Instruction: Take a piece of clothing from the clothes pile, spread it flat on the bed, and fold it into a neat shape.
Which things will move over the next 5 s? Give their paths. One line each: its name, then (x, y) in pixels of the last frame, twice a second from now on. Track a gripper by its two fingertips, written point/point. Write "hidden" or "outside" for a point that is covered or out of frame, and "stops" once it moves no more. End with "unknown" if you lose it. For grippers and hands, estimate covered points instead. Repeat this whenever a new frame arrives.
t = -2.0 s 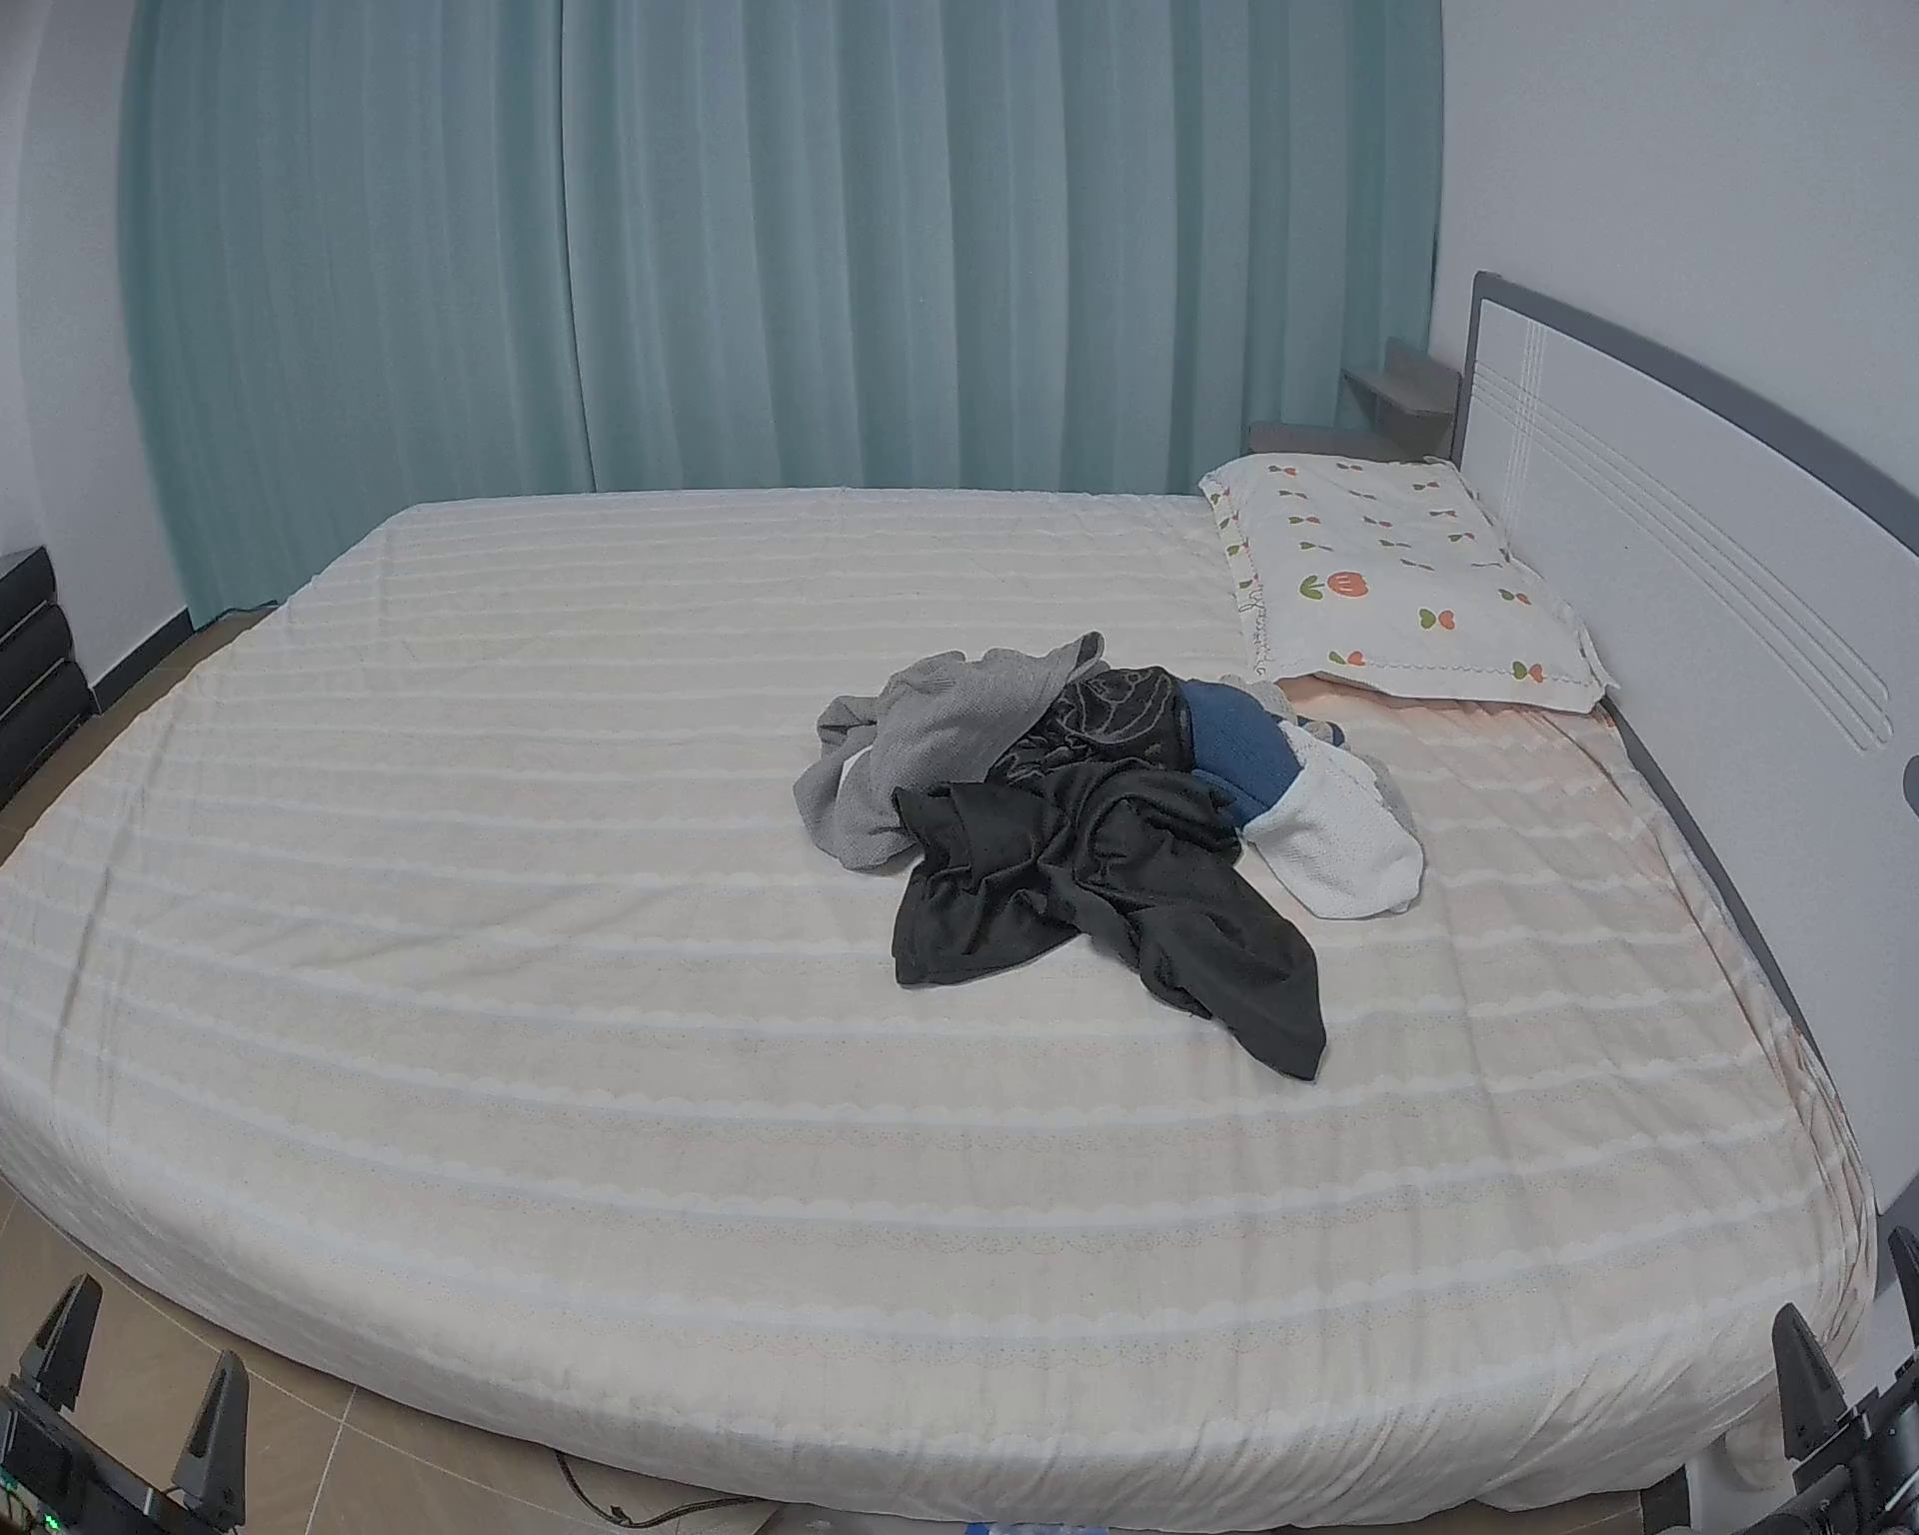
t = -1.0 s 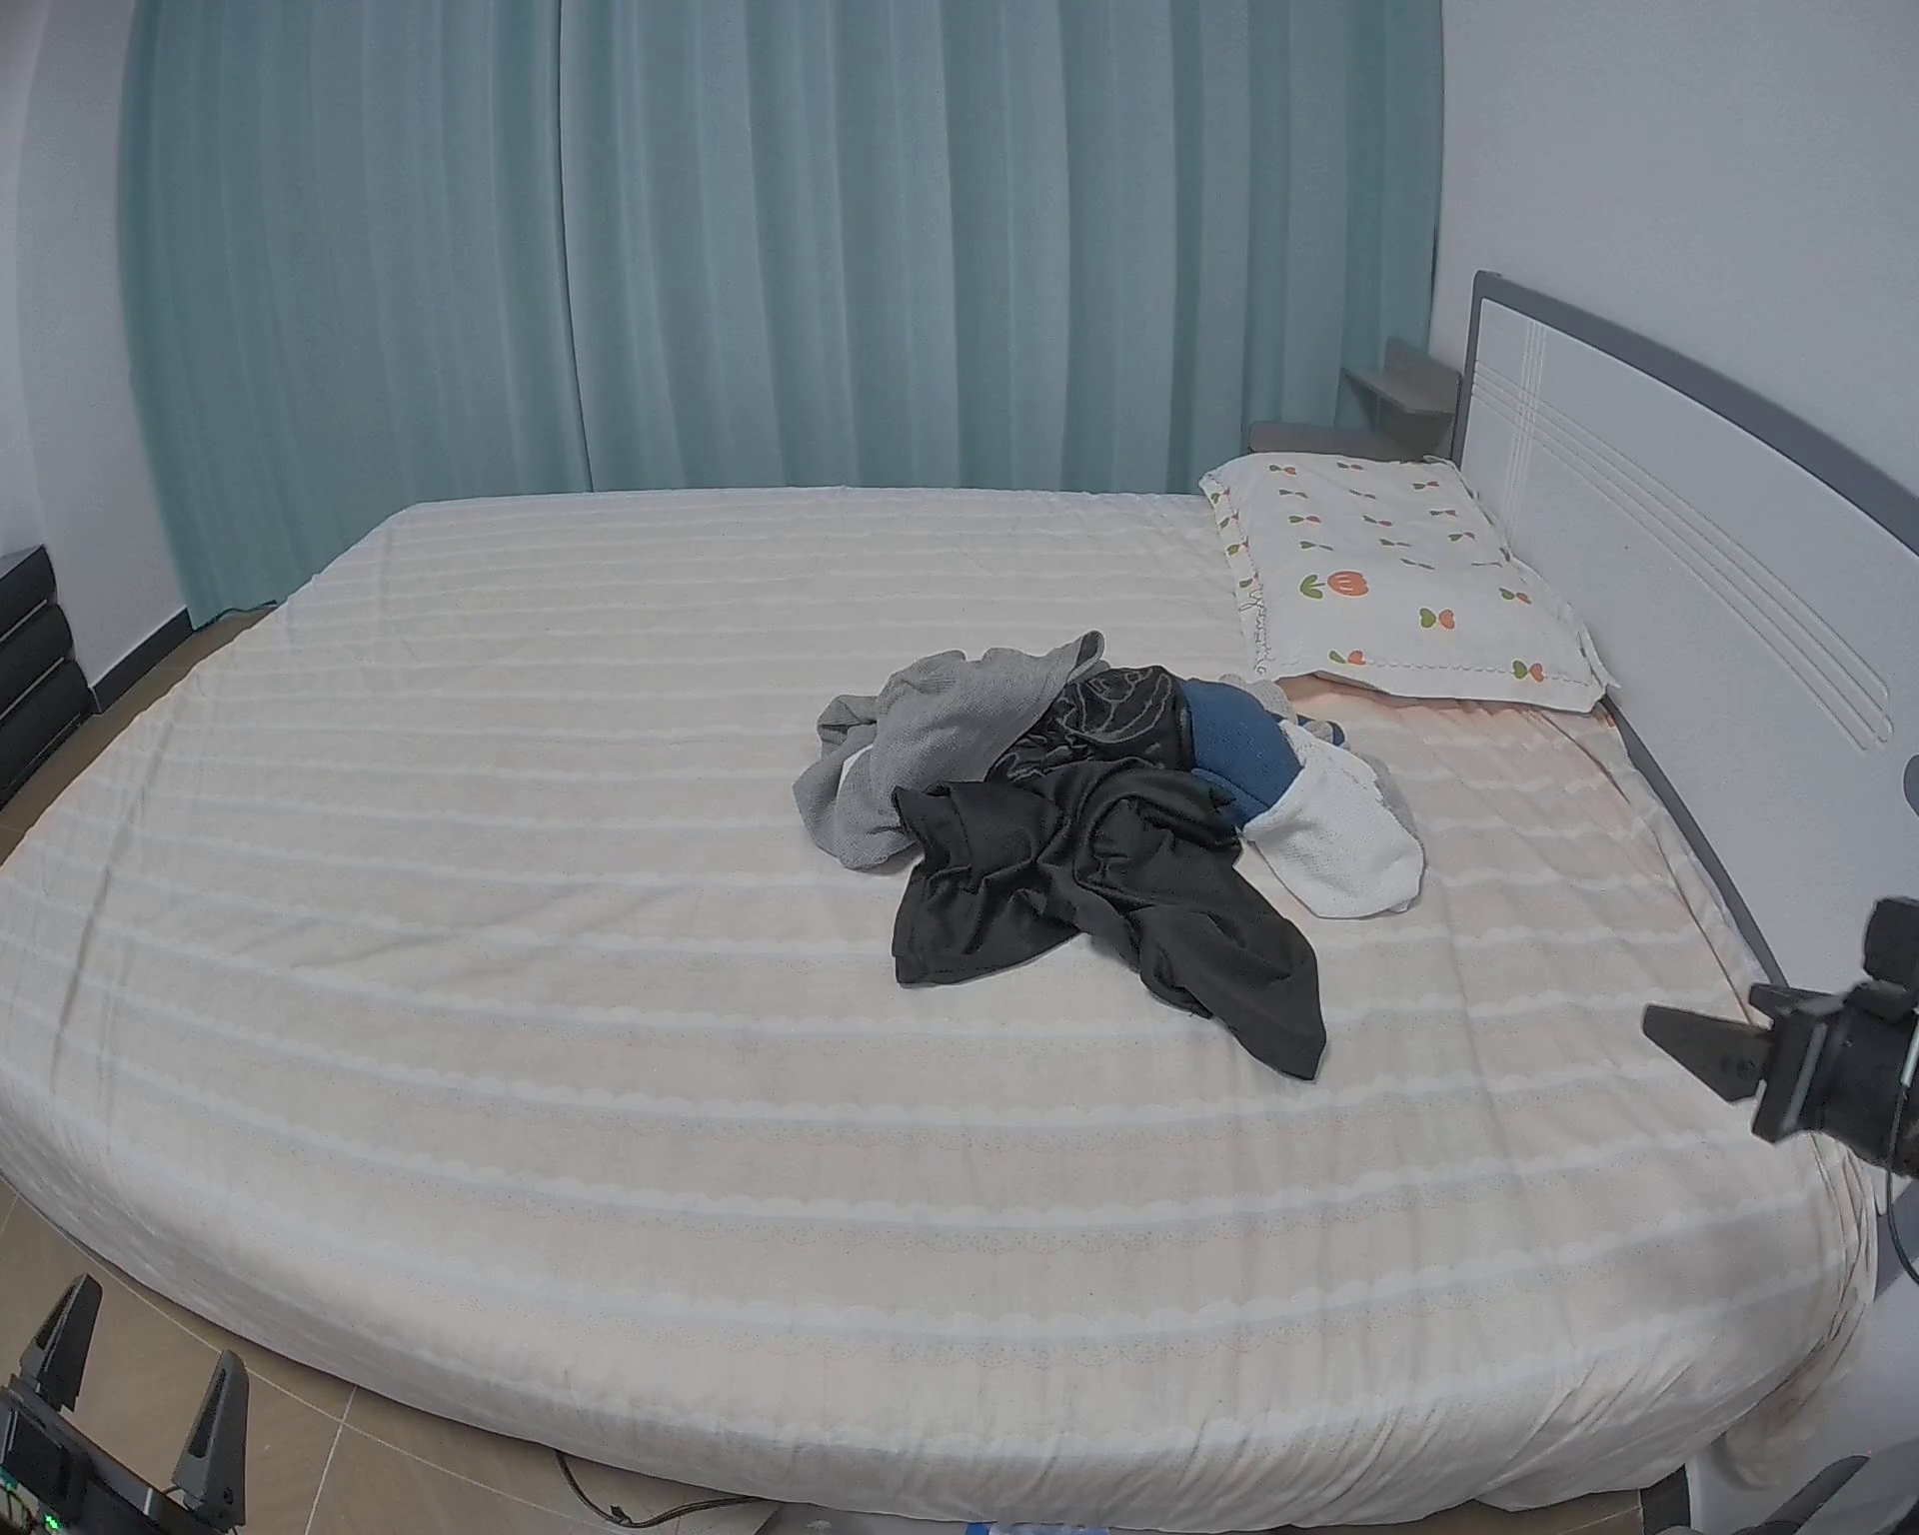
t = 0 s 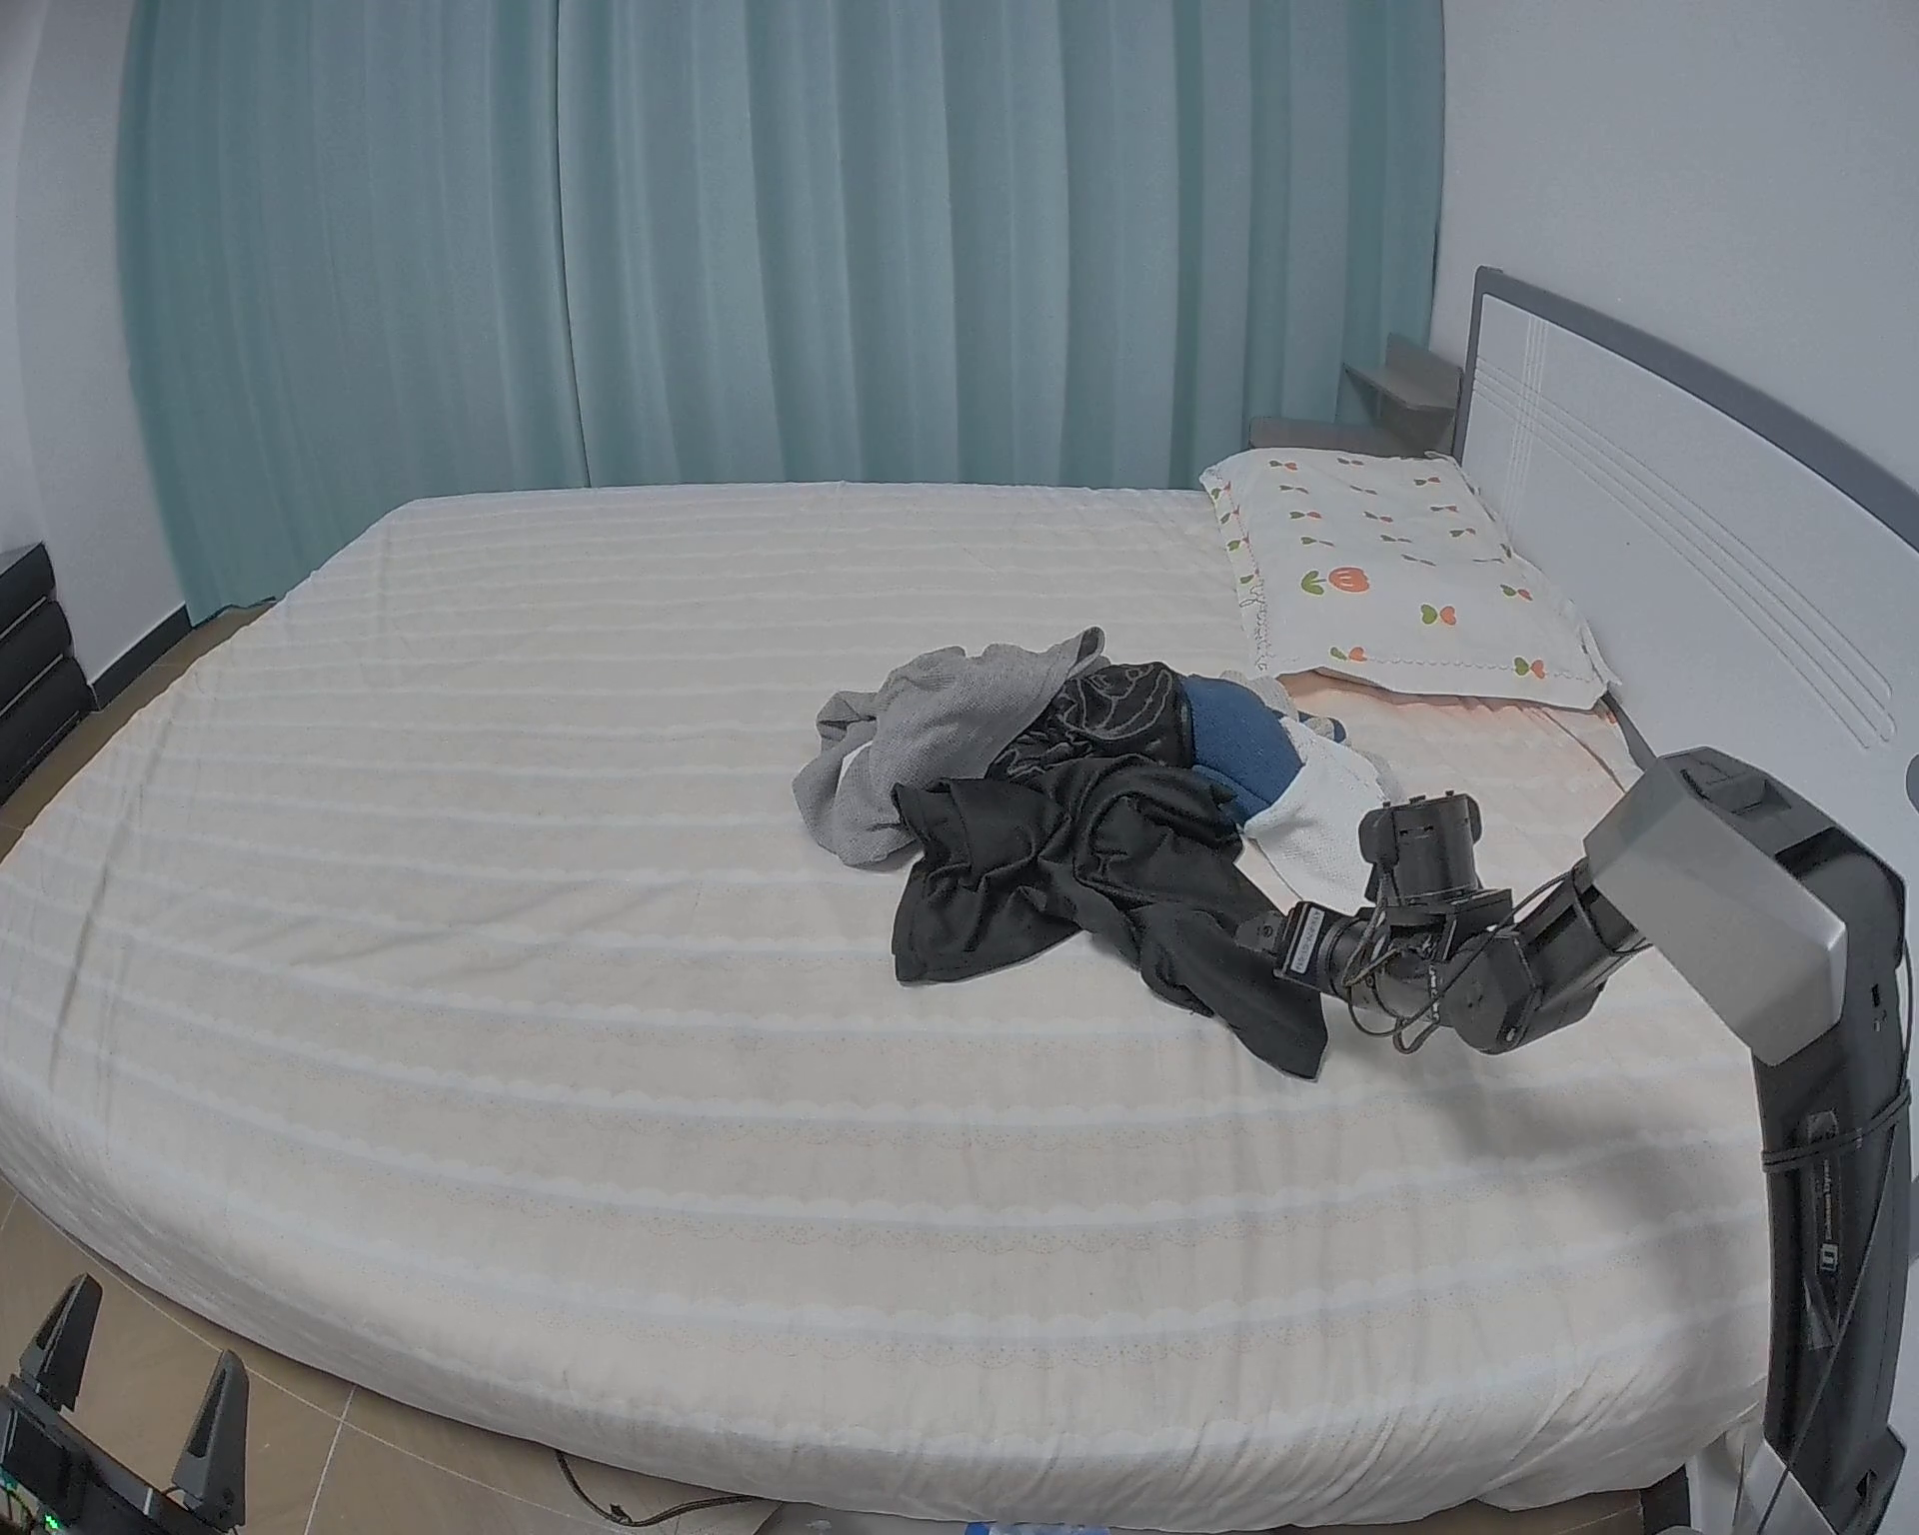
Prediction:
black T-shirt: (1109, 887) (1109, 887) (1103, 890) (1121, 899) (1174, 872) (1215, 870) (1253, 874) (1265, 873) (1259, 866) stops
robot's left gripper: (98, 1282)/(234, 1357) (98, 1282)/(234, 1357) (98, 1282)/(234, 1357) (98, 1283)/(234, 1357) (98, 1283)/(234, 1357) (96, 1279)/(238, 1361) (53, 1186)/(182, 1275) (294, 1161)/(431, 1258) (583, 1136)/(720, 1207) (835, 1082)/(965, 1131) (899, 1038)/(1002, 1068)
robot's right gripper: (1250, 921)/(1353, 961) (1245, 975)/(1287, 991) (1245, 988)/(1250, 992) (1272, 953)/(1276, 958) (1342, 726)/(1344, 733) (1410, 531)/(1409, 539) (1432, 499)/(1431, 507) (1410, 499)/(1410, 507) (1400, 479)/(1400, 487) (1398, 464)/(1398, 472) (1400, 462)/(1400, 470)

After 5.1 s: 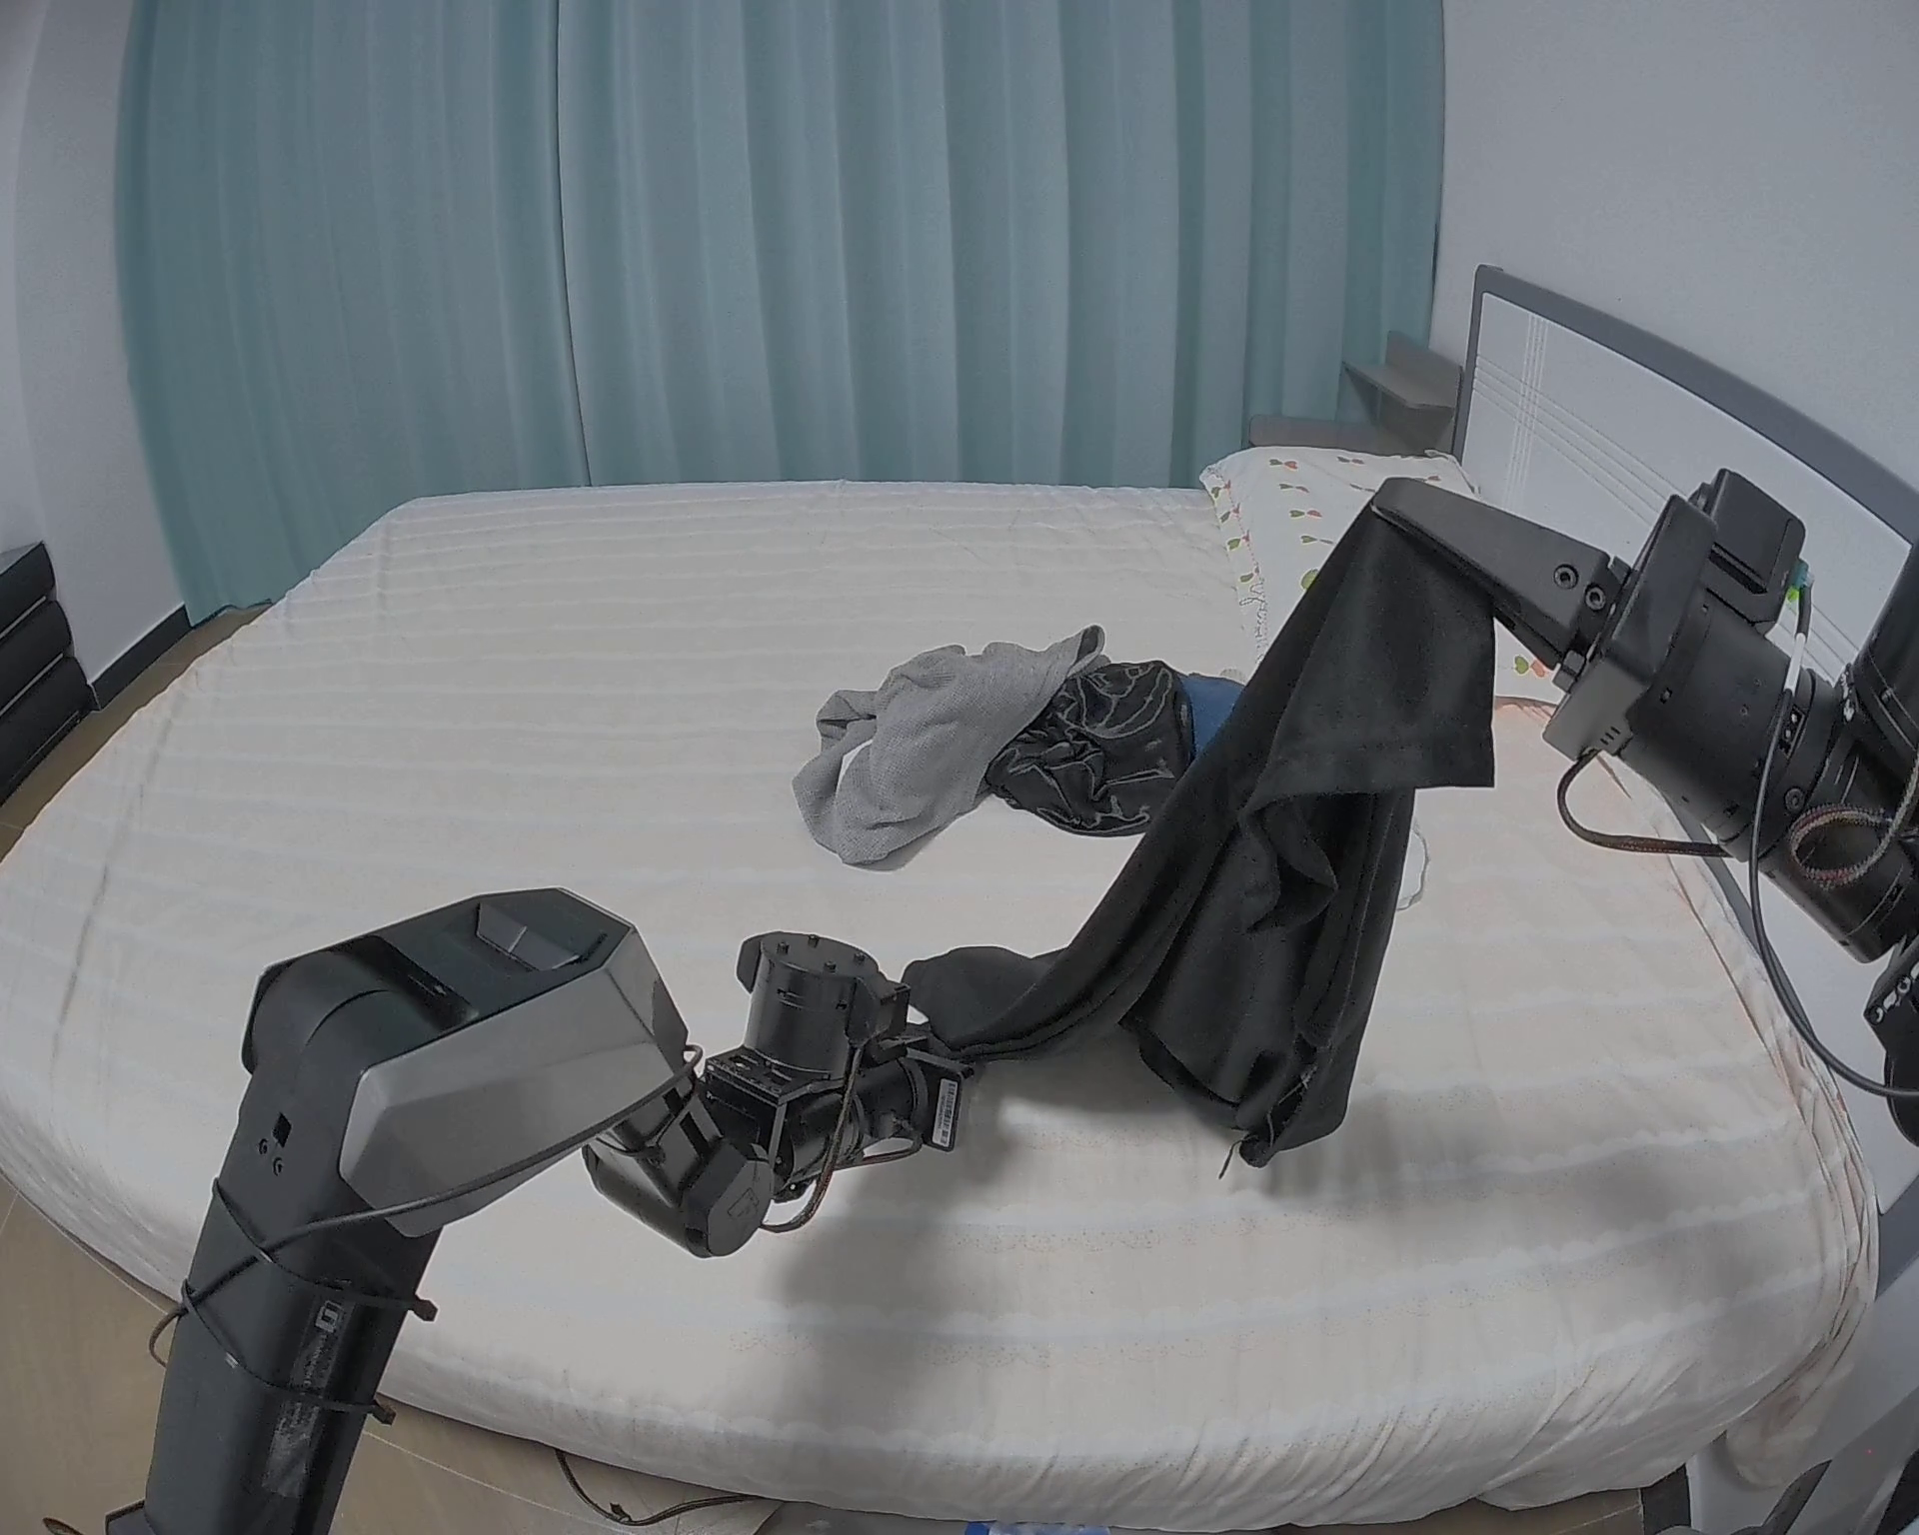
black T-shirt: (1253, 857) (1247, 887) (1185, 901) (1139, 889) (1109, 992) (1091, 1022) (1086, 1016) (1109, 1022) (1132, 1028) stops
robot's left gripper: (917, 1044)/(974, 1060) (889, 1042)/(896, 1043) (777, 939)/(785, 939) (672, 748)/(680, 746) (718, 948)/(726, 945) (732, 1027)/(739, 1024) (727, 996)/(734, 991) (706, 980)/(713, 976) (689, 970)/(696, 966) (669, 946)/(676, 942) (655, 938)/(662, 933)
robot's right gripper: (1404, 467)/(1405, 475) (1412, 503)/(1412, 510) (1354, 572)/(1357, 577) (1406, 329)/(1410, 335) (1326, 746)/(1330, 751) (1299, 839)/(1304, 843) (1300, 855)/(1305, 860) (1318, 832)/(1324, 836) (1327, 811)/(1333, 815) (1331, 755)/(1337, 759) (1333, 751)/(1339, 755)

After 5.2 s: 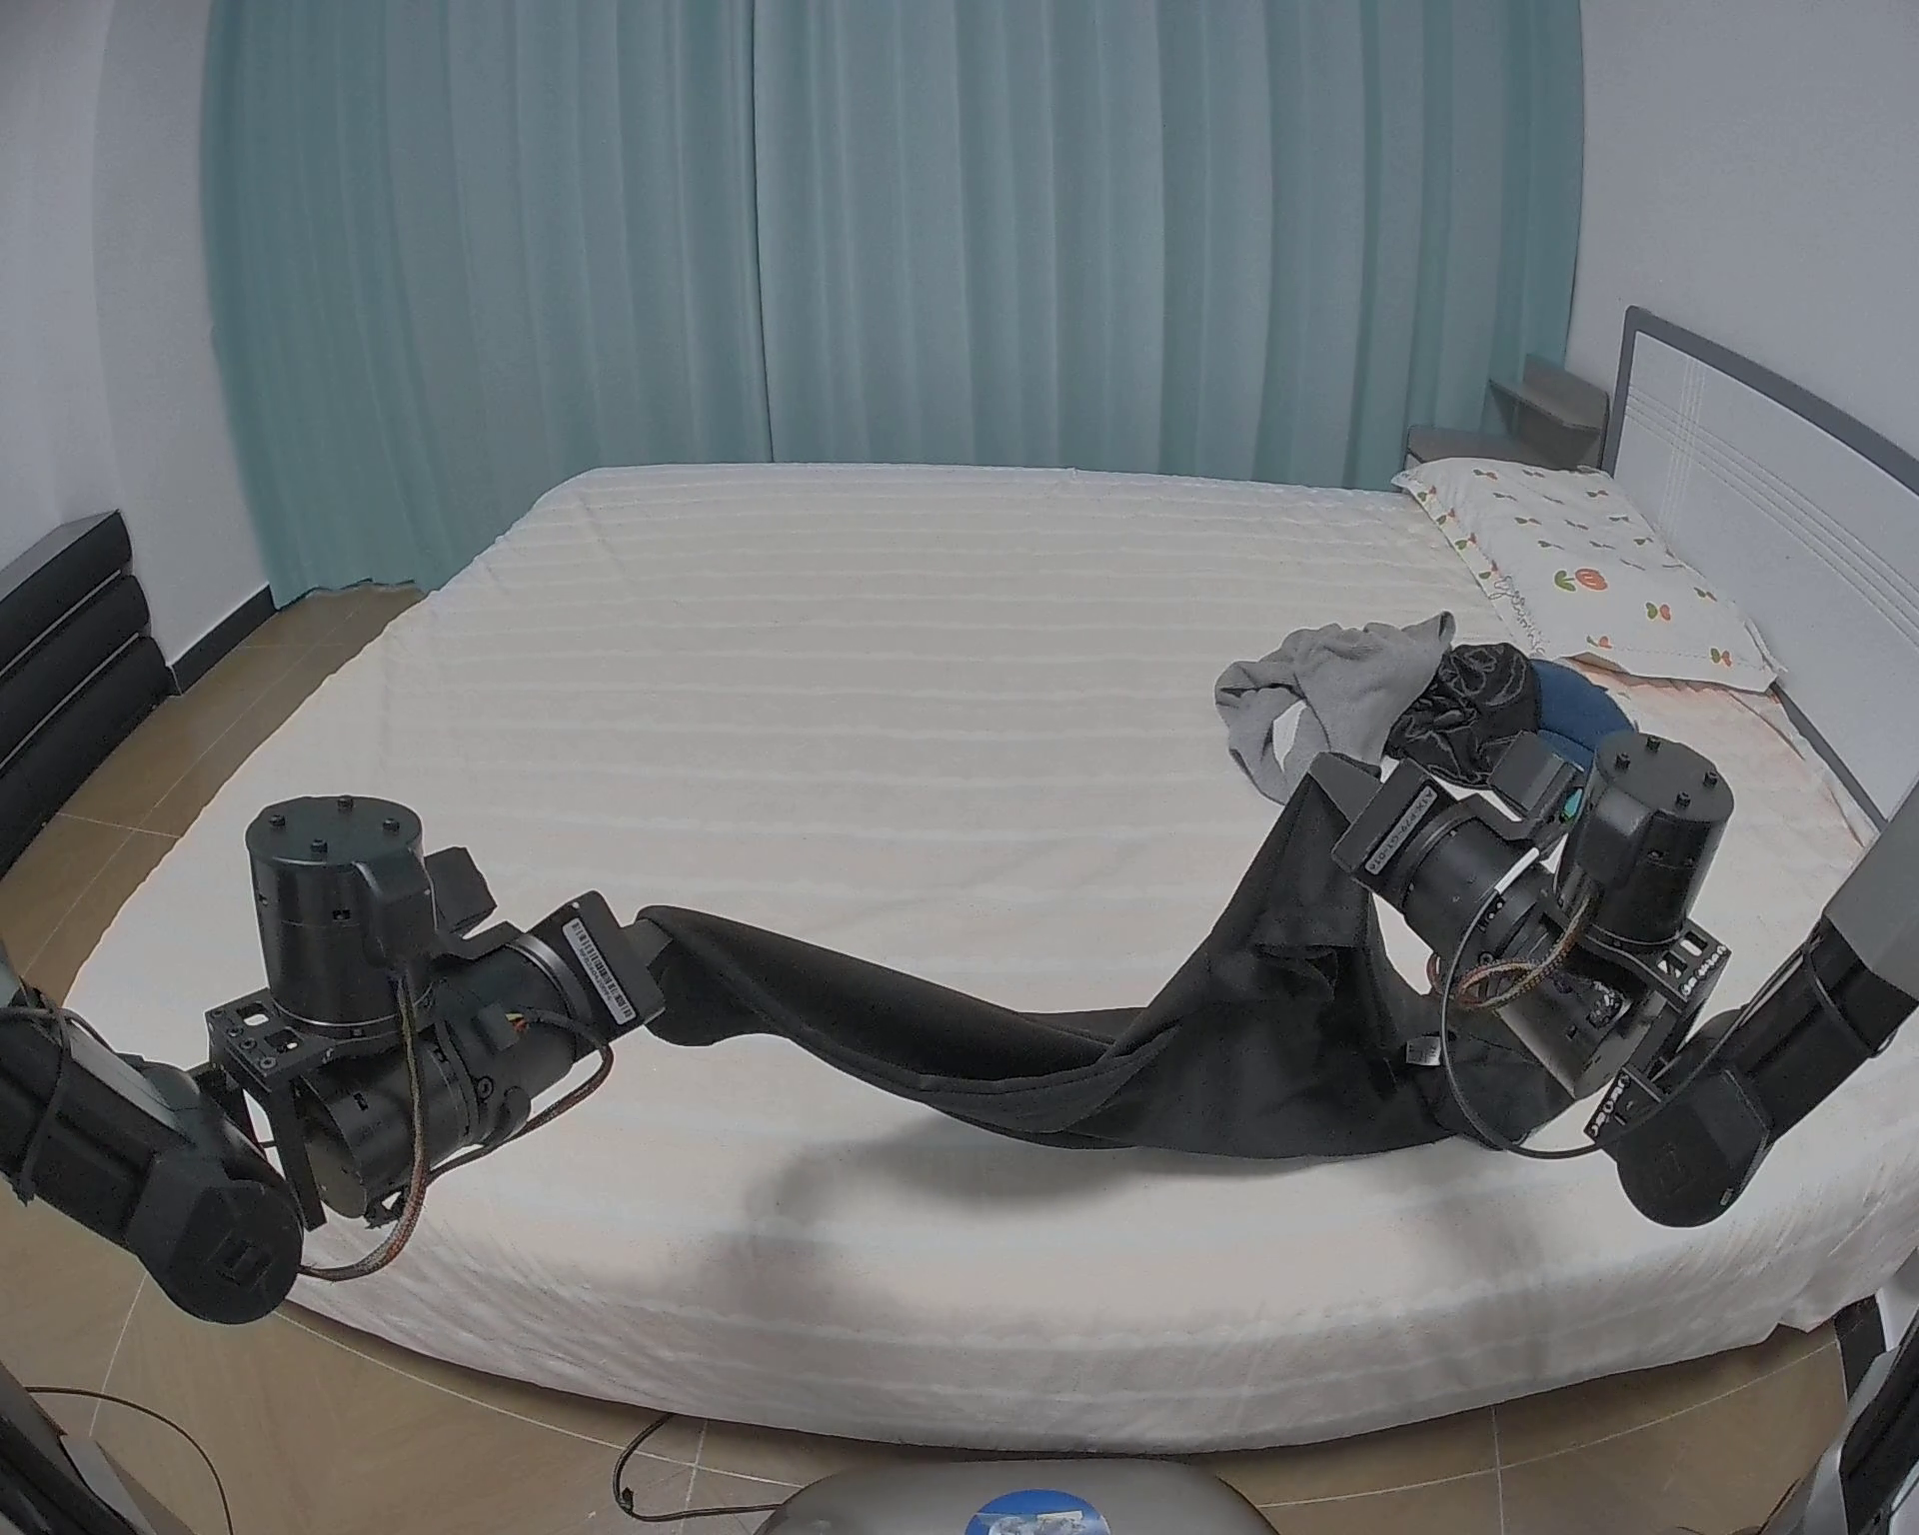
black T-shirt: (1140, 1028) (1143, 1035) (1146, 1041) (1136, 1034) (1086, 938) (1070, 873) (1078, 940) (1088, 1025) (1090, 1086) (1091, 1106) (1091, 1106)
robot's left gripper: (651, 936)/(658, 932) (620, 933)/(627, 928) (618, 996)/(625, 992) (579, 1024)/(586, 1021) (470, 751)/(477, 745) (545, 634)/(553, 628) (657, 614)/(664, 609) (717, 746)/(724, 742) (702, 885)/(798, 833) (658, 968)/(751, 893) (619, 979)/(696, 886)
robot's right gripper: (1329, 749)/(1334, 754) (1314, 734)/(1319, 738) (1365, 809)/(1371, 814) (1505, 764)/(1509, 770) (1703, 436)/(1705, 445) (1566, 397)/(1570, 405) (1448, 423)/(1452, 429) (1382, 599)/(1386, 603) (1305, 723)/(1386, 787) (1388, 750)/(1454, 829) (1386, 780)/(1447, 865)

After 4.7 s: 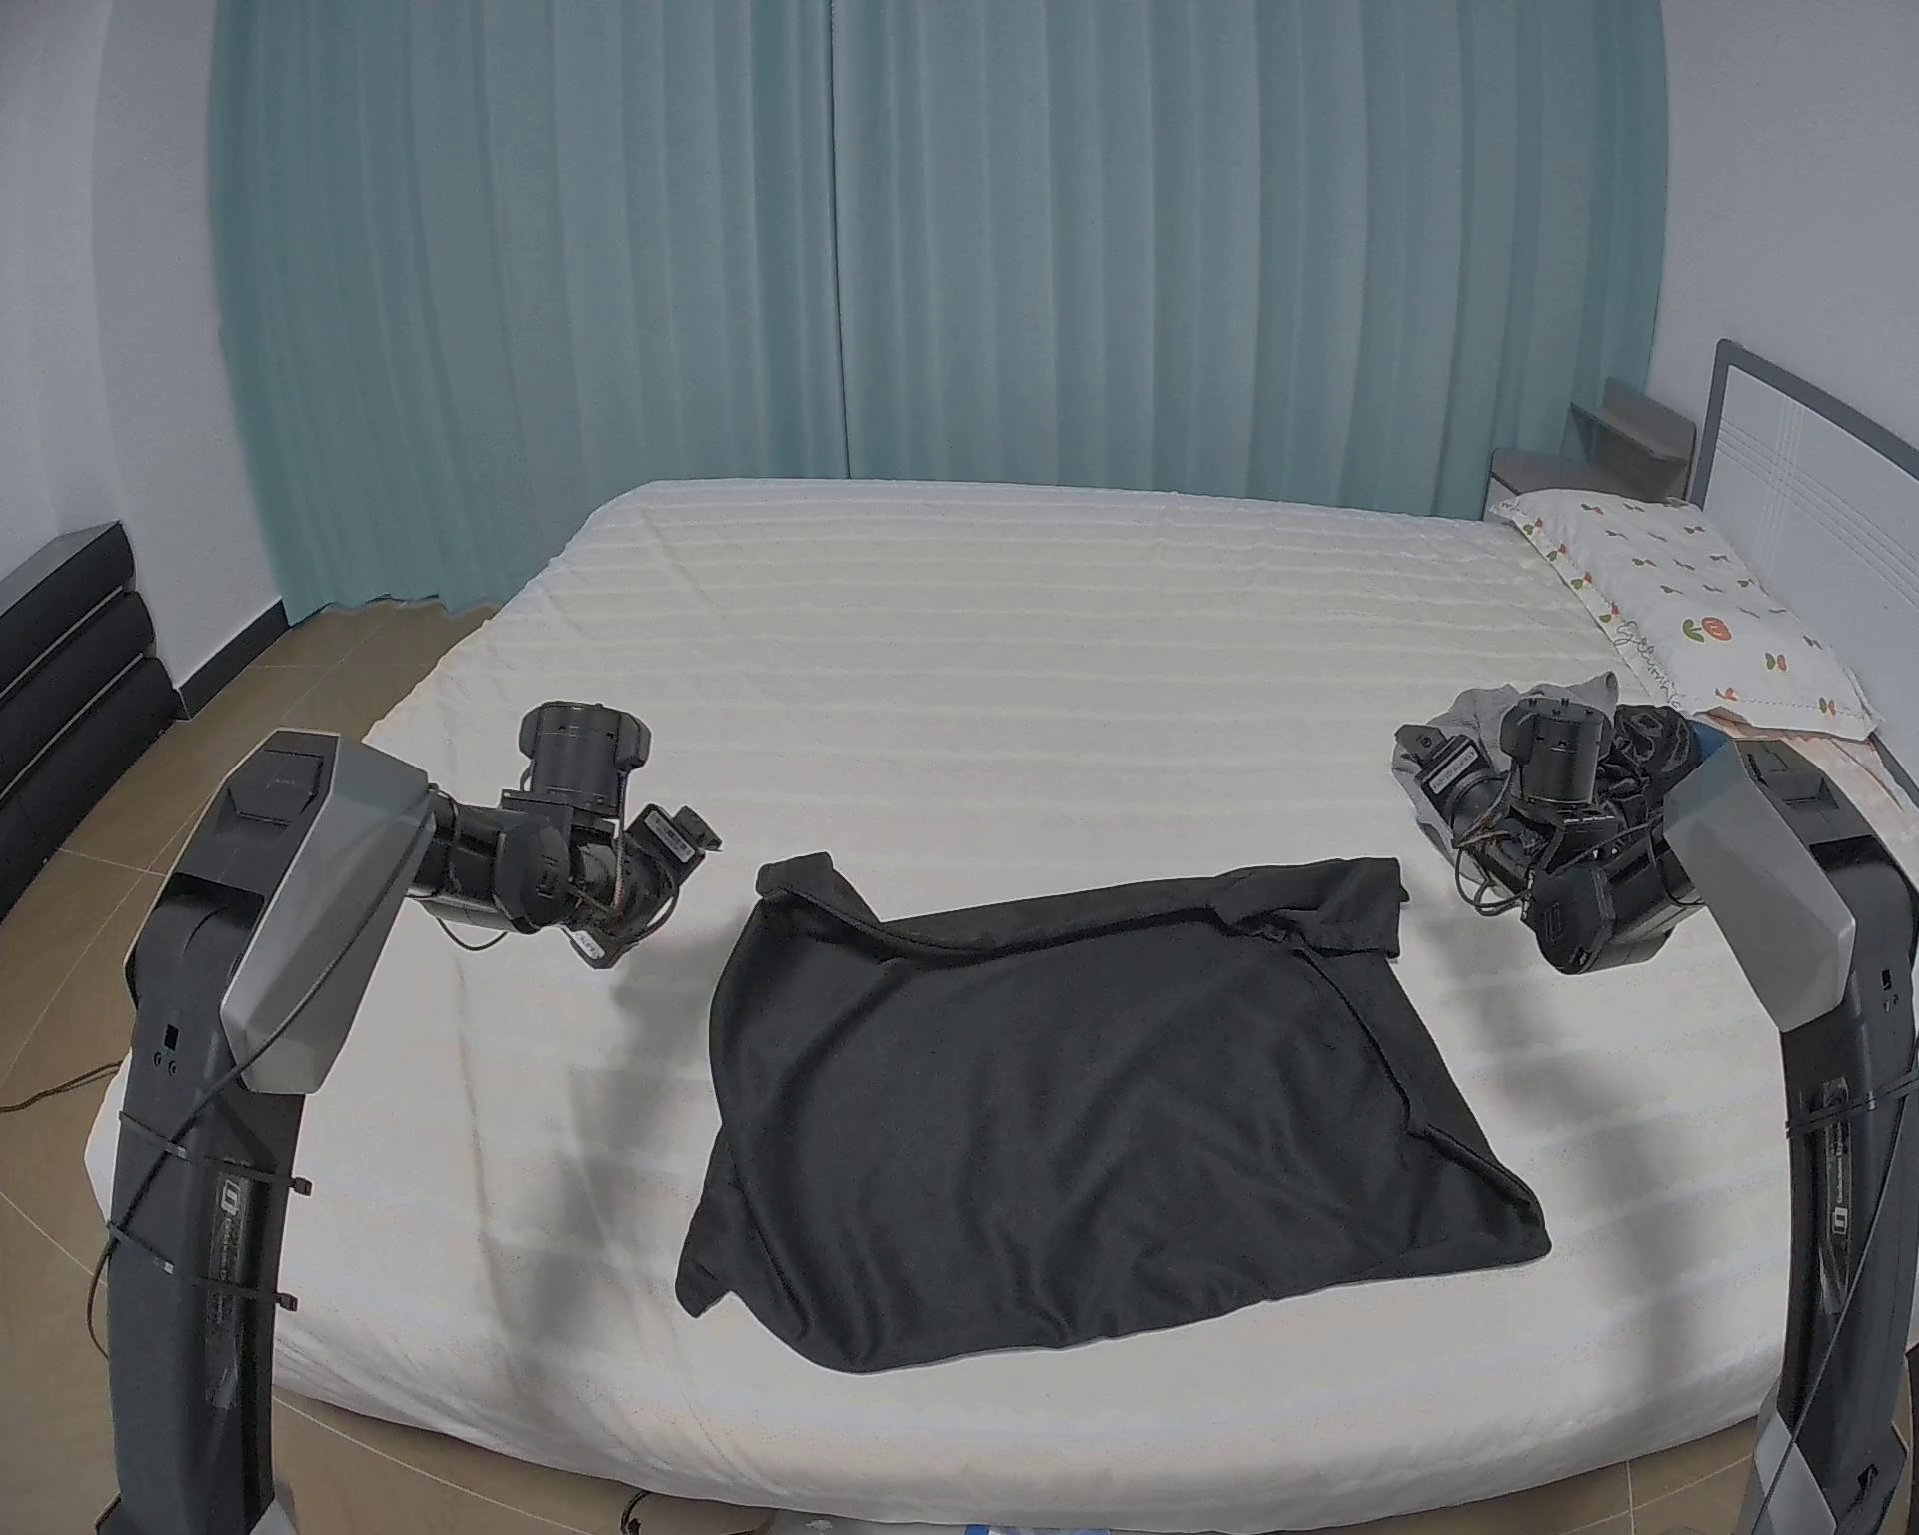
black T-shirt: (1091, 1106) (1091, 1106) (1091, 1106) (1091, 1106) (1091, 1106) (1091, 1106) (1094, 1106) (1113, 1098) (1127, 1091) (1127, 1086) (1127, 1059)
robot's left gripper: (631, 939)/(709, 848) (609, 1028)/(687, 932) (596, 1059)/(662, 949) (583, 1056)/(645, 944) (579, 1062)/(641, 949) (581, 1076)/(645, 965) (583, 1081)/(647, 971) (583, 1083)/(647, 972) (617, 1117)/(695, 1014) (648, 1198)/(753, 1118) (650, 1208)/(758, 1127)
robot's right gripper: (1409, 727)/(1468, 813) (1360, 816)/(1424, 900) (1298, 850)/(1368, 930) (1285, 725)/(1346, 804) (1327, 744)/(1399, 807) (1328, 949)/(1426, 972) (1362, 980)/(1465, 988) (1439, 946)/(1531, 974) (1474, 955)/(1560, 989) (1470, 995)/(1551, 1037) (1498, 968)/(1562, 1036)

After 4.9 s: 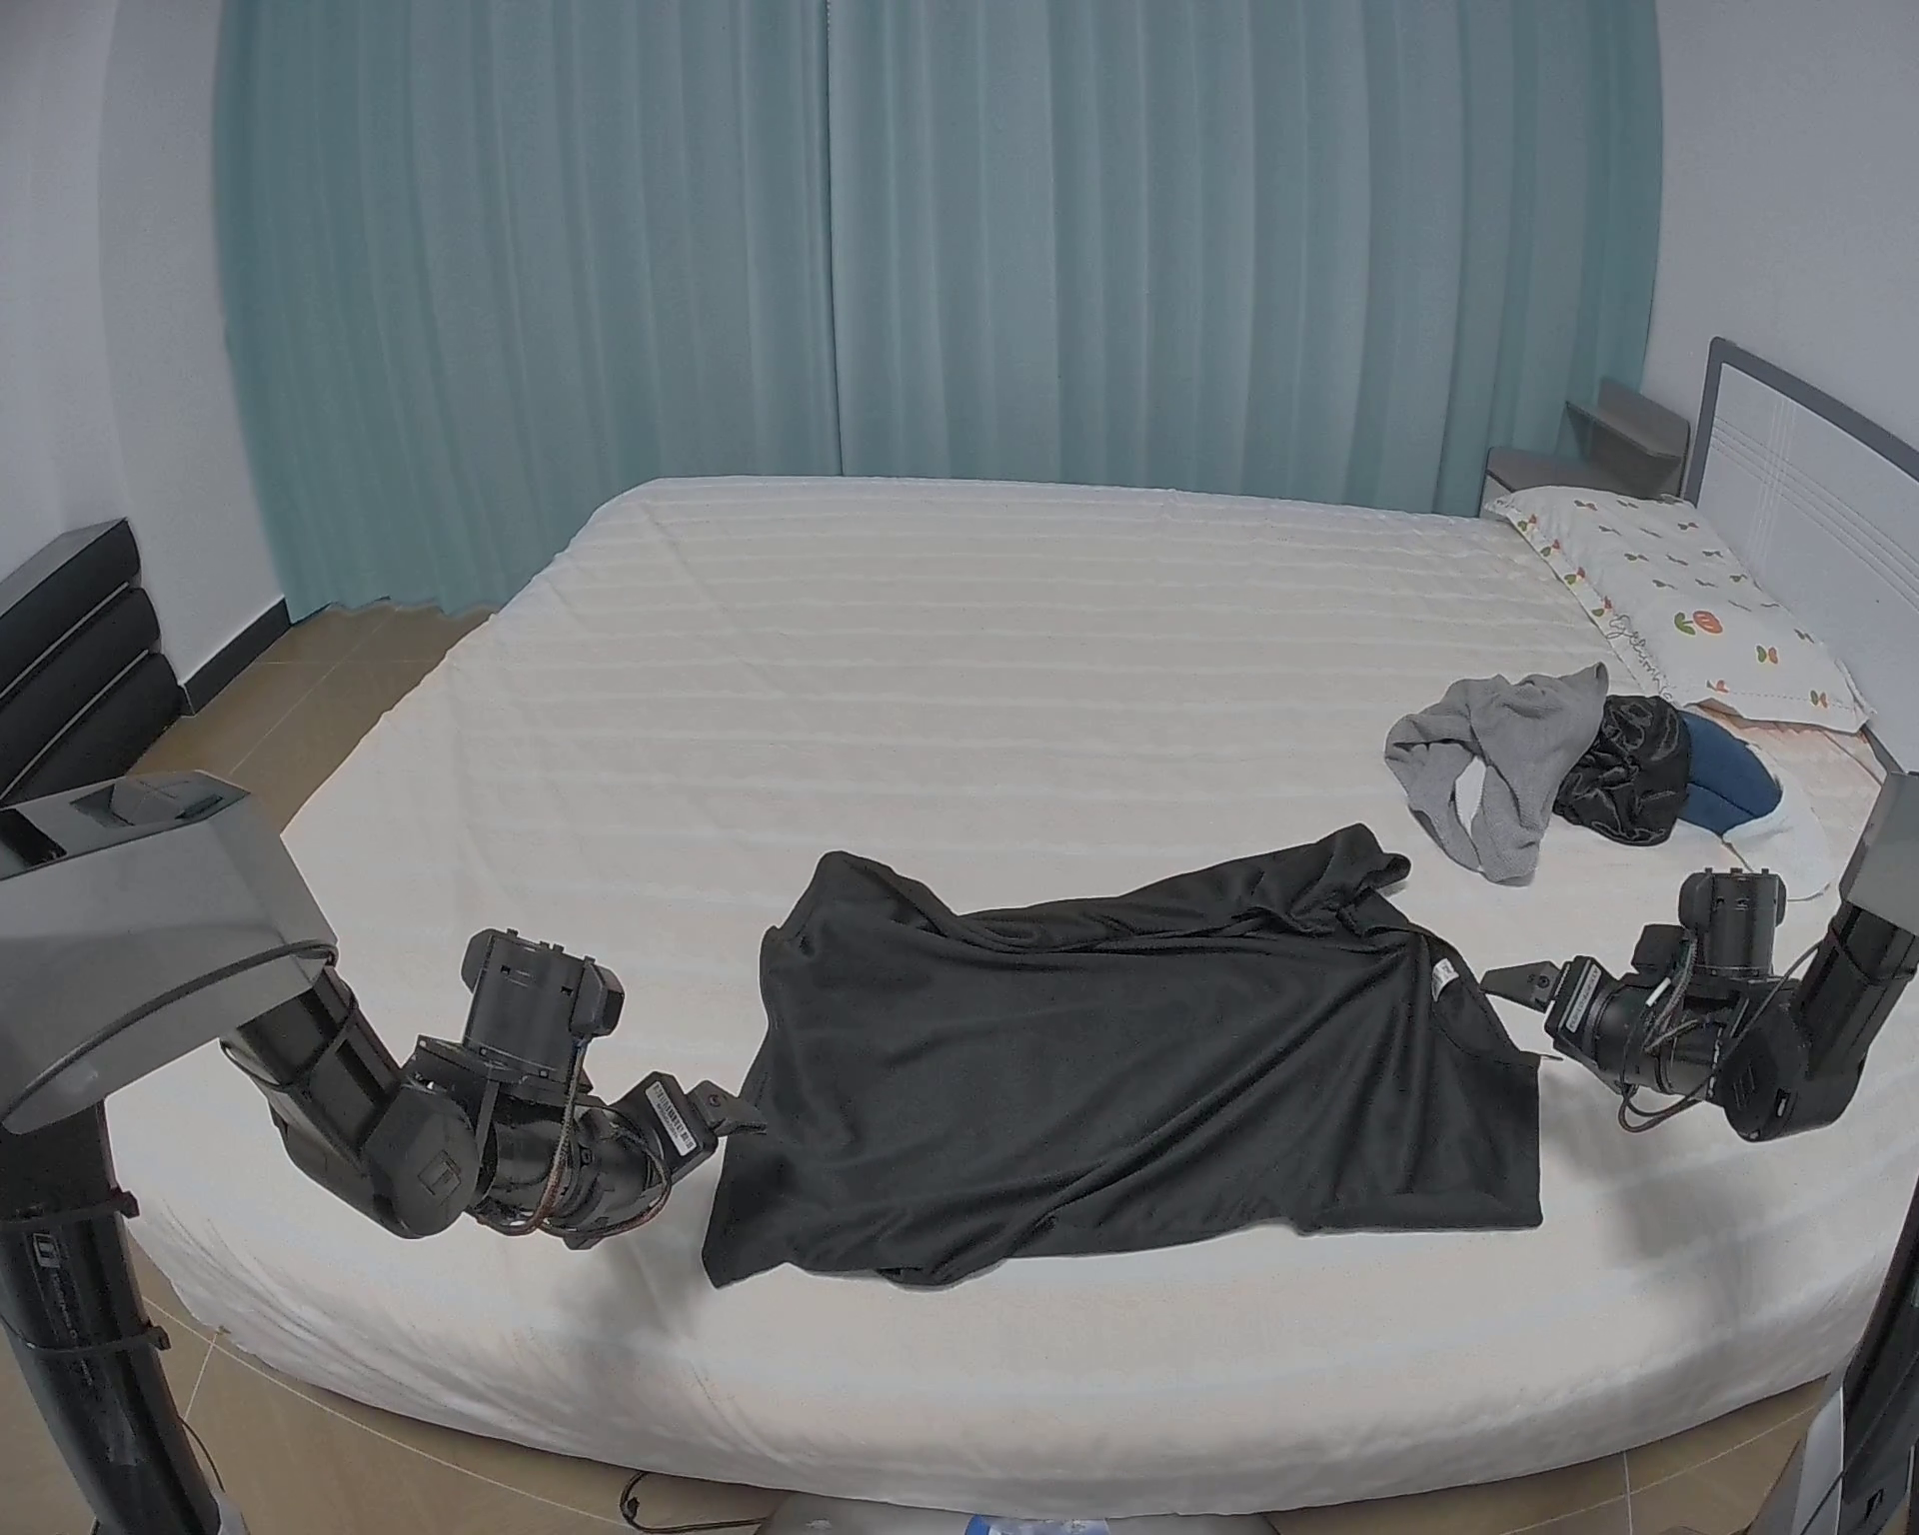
black T-shirt: (1127, 1067) (1115, 1034) (1078, 1029) (1070, 1016) (1067, 1001) (1065, 999) (1062, 989) (1056, 966) (1048, 939) stops
robot's left gripper: (649, 1207)/(757, 1125) (676, 1215)/(785, 1130) (671, 1203)/(782, 1118) (635, 1219)/(749, 1138) (650, 1187)/(757, 1113) (669, 1132)/(676, 1127) (642, 1097)/(648, 1092) (609, 1039)/(615, 1033) (584, 997)/(588, 991) (594, 1018)/(599, 1012) (602, 1031)/(606, 1025)
robot's right gripper: (1494, 971)/(1563, 1031) (1499, 996)/(1551, 1075) (1497, 1011)/(1550, 1089) (1477, 1038)/(1532, 1112) (1465, 1047)/(1522, 1120) (1432, 1056)/(1495, 1125) (1423, 1060)/(1446, 1083) (1430, 938)/(1434, 942) (1396, 824)/(1400, 827) (1340, 823)/(1402, 882) (1341, 885)/(1408, 950)

